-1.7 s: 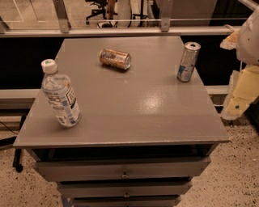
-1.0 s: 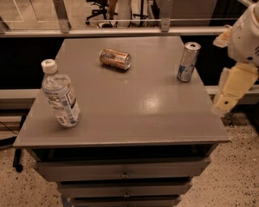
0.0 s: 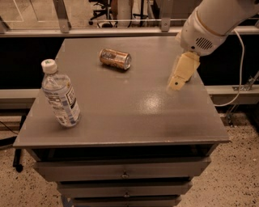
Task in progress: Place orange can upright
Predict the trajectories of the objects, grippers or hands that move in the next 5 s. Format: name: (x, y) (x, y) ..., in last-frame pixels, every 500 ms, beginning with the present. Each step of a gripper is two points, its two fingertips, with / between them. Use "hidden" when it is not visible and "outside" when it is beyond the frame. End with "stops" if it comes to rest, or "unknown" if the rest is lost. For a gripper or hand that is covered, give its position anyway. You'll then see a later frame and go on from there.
orange can: (115, 59) (115, 59) (115, 59) (115, 59) (115, 59) (115, 59) (115, 59) (115, 59) (116, 58) (117, 56) (119, 51)
robot gripper: (171, 90)/(177, 38) (155, 83)/(165, 33) (136, 75)/(150, 30) (119, 67)/(134, 28) (107, 63)/(123, 30) (101, 66)/(116, 33) (98, 68)/(113, 37) (98, 71)/(113, 40) (101, 69)/(113, 44) (104, 64)/(112, 47) (105, 56)/(111, 42)

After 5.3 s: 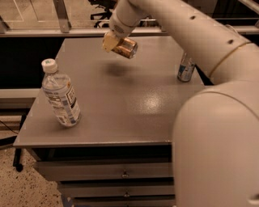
orange can: (121, 46) (119, 48) (125, 49) (136, 49) (146, 50) (151, 55) (156, 59) (163, 67) (164, 74) (164, 81) (163, 87)
robot gripper: (106, 49)/(112, 36) (102, 48)/(109, 34) (108, 46)/(116, 33) (119, 45)/(127, 32) (130, 44)/(139, 31) (136, 48)/(144, 35) (142, 52)/(150, 39) (150, 59)/(160, 47) (152, 65)/(161, 54) (153, 72)/(162, 60) (152, 79)/(162, 66)

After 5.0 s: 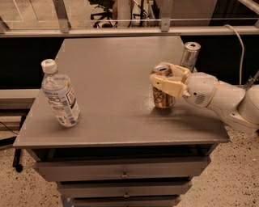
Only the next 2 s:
robot gripper: (152, 79)/(162, 66) (153, 90)/(166, 72) (161, 110)/(179, 72) (172, 107)/(191, 69) (197, 95)/(213, 55)

